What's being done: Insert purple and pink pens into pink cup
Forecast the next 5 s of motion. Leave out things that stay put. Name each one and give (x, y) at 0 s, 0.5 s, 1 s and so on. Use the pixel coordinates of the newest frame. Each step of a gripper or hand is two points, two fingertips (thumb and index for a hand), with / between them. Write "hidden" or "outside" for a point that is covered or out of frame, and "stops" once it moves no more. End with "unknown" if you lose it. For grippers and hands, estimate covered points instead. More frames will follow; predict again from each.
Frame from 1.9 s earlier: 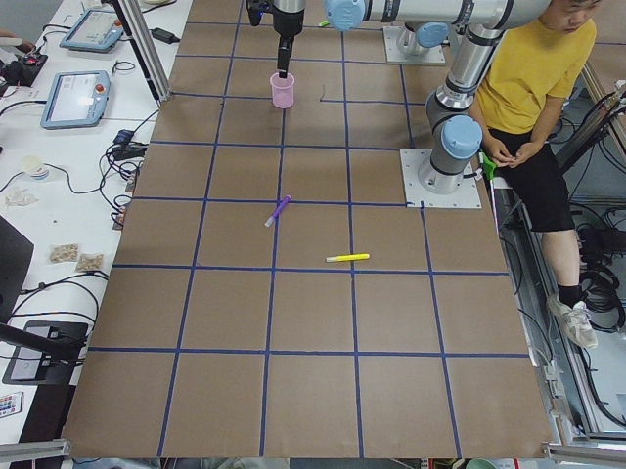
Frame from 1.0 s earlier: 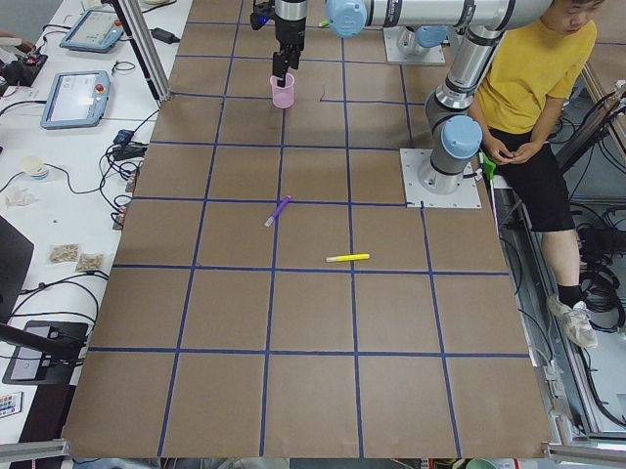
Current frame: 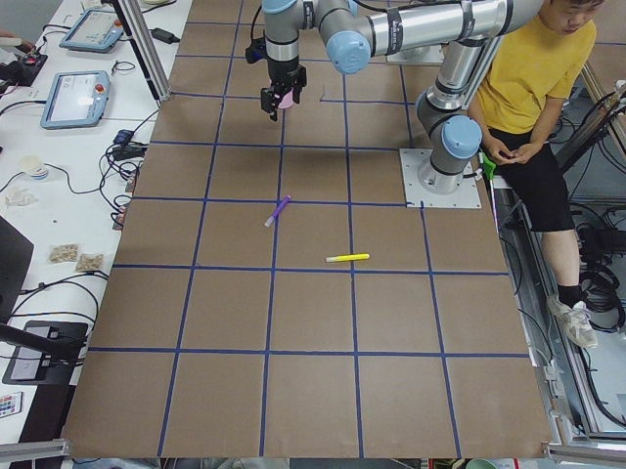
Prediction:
robot's left gripper: (275, 121)/(296, 105) (266, 149)/(288, 134) (275, 173)/(297, 159) (267, 192)/(291, 181) (262, 200)/(288, 193) (264, 199)/(290, 194) (268, 198)/(294, 198) (271, 198)/(296, 199) (272, 200)/(297, 201) (274, 204)/(298, 204) (276, 202)/(293, 202)
robot's right gripper: outside outside outside outside outside outside (310, 5)/(293, 5) (307, 10)/(293, 9) (303, 11)/(298, 10) (302, 7)/(298, 7) outside

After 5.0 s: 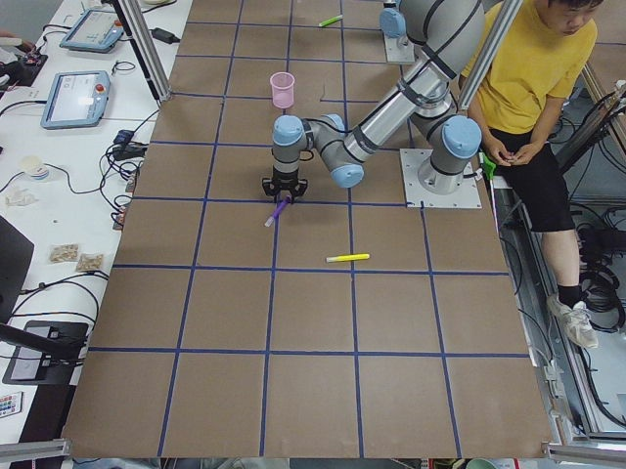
purple pen: (278, 211) (277, 210) (276, 209) (276, 208) (270, 198) (265, 188) (266, 184) (263, 173) (262, 145) (261, 104) (265, 88)
pink pen: hidden hidden hidden (287, 4) (285, 31) (283, 59) (286, 70) (284, 80) stops
hand of person in yellow on the left: (512, 156)/(513, 162) (509, 157)/(510, 163) (507, 158)/(507, 164) (505, 158)/(505, 165) (505, 153)/(502, 160) (504, 149)/(499, 156) (492, 155)/(487, 163) (499, 154)/(494, 162) (504, 153)/(500, 160) (507, 151)/(503, 158) (509, 150)/(505, 157)
robot's left gripper: (276, 202)/(293, 202) (280, 203)/(289, 203) (280, 202)/(284, 202) (274, 197)/(279, 197) (268, 184)/(273, 184) (263, 175)/(268, 175) (263, 169)/(268, 169) (261, 156)/(266, 156) (255, 138)/(260, 138) (250, 95)/(254, 94) (260, 57)/(265, 56)
robot's right gripper: outside outside outside outside (288, 28)/(282, 26) (289, 52)/(283, 50) (293, 61)/(287, 59) (295, 66)/(285, 63) (295, 46)/(273, 37) (291, 4)/outside outside

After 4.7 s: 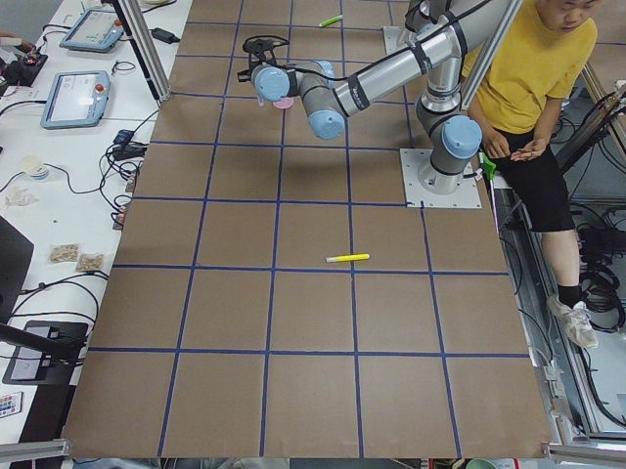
purple pen: (260, 89) (267, 88) (274, 86) (281, 85) stops
long stick with green handle: (494, 207) (494, 207) (494, 207) (494, 207) (523, 199) (552, 190) (576, 183) hidden hidden hidden hidden
hand of person in yellow on the left: (509, 150)/(505, 157) (509, 150)/(504, 157) (509, 150)/(504, 156) (510, 149)/(504, 155) (511, 143)/(505, 150) (512, 137)/(506, 144) (527, 132)/(522, 140) (595, 130)/(594, 139) (624, 132)/(624, 142) (624, 138)/(624, 149) (624, 147)/(624, 158)
hand of person in yellow on the right: (519, 150)/(512, 157) (521, 152)/(515, 159) (523, 154)/(519, 161) (525, 155)/(522, 162) (524, 151)/(521, 159) (522, 147)/(519, 157) (525, 135)/(522, 145) (545, 90)/(543, 101) outside outside outside
robot's left gripper: (253, 75)/(258, 75) (265, 55)/(269, 55) (274, 49)/(278, 49) (278, 49)/(282, 49) (279, 55)/(283, 54) (273, 60)/(289, 57) (253, 58)/(275, 50) (243, 79)/(265, 67) (261, 84)/(278, 67) (278, 79)/(290, 62) (281, 77)/(289, 59)

